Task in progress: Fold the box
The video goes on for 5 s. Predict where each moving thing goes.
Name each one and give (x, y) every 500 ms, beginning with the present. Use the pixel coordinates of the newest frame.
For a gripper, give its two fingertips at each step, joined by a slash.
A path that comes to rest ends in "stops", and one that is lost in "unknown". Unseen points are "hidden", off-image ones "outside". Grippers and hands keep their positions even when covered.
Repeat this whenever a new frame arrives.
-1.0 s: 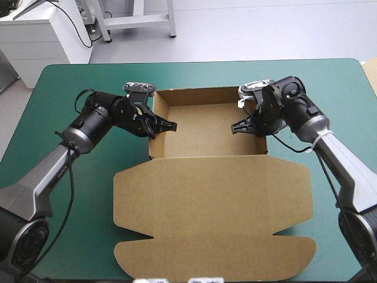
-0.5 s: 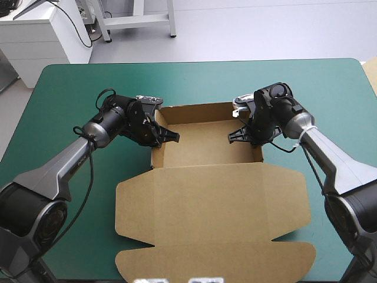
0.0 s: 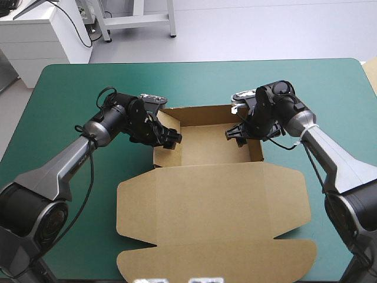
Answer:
brown cardboard box: (213, 199) (213, 199) (221, 194) (229, 189) (236, 183) (313, 151) (324, 156) (330, 161) stops
left gripper: (170, 147)/(149, 145) (163, 112)/(144, 117) (138, 146)/(127, 164) (113, 183)/(109, 214) (87, 219)/(91, 264) (79, 218)/(86, 265) stops
right gripper: (240, 146)/(265, 140) (238, 125)/(265, 120) (247, 124)/(267, 121) (257, 124)/(269, 122) (266, 124)/(271, 123) (362, 103)/(367, 103) (372, 108)/(374, 109) (376, 106)/(376, 109) (356, 94)/(364, 94) (316, 121)/(329, 117) (321, 159)/(317, 187)

